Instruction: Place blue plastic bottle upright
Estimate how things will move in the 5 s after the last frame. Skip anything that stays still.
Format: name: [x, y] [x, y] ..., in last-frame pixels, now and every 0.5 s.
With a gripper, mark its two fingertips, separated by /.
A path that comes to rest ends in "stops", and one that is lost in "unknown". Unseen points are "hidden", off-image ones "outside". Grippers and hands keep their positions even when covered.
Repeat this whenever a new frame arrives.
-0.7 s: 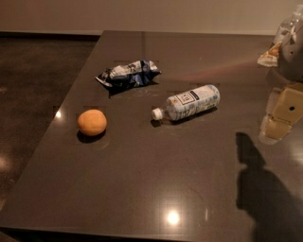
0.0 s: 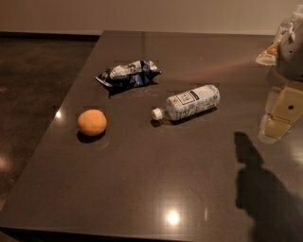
clear plastic bottle with blue label: [188, 103] [188, 103] [188, 103] [188, 103] [188, 103] [188, 103] [188, 103] [189, 103] [192, 100] [194, 94] [194, 91]
robot gripper: [266, 139]/[258, 60] [243, 131]/[227, 60] [226, 124]/[203, 62] [212, 120]/[183, 66] [205, 122]/[172, 72] [198, 127]/[164, 80] [187, 124]/[164, 90] [178, 120]/[167, 99] [178, 114]/[168, 95] [178, 104]/[170, 85] [178, 95]/[173, 75]

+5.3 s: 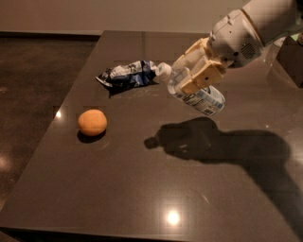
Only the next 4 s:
clear plastic bottle with blue label: [192, 91] [190, 89] [187, 89] [187, 88] [185, 89] [182, 92] [180, 96] [179, 100] [178, 104]
robot gripper: [178, 90]/[174, 70] [178, 87]/[177, 66] [178, 84]/[179, 63] [182, 81]/[183, 62] [183, 81]/[184, 63] [182, 84]/[183, 67] [181, 87]/[183, 70] [180, 91]/[181, 74] [178, 96]/[180, 78]

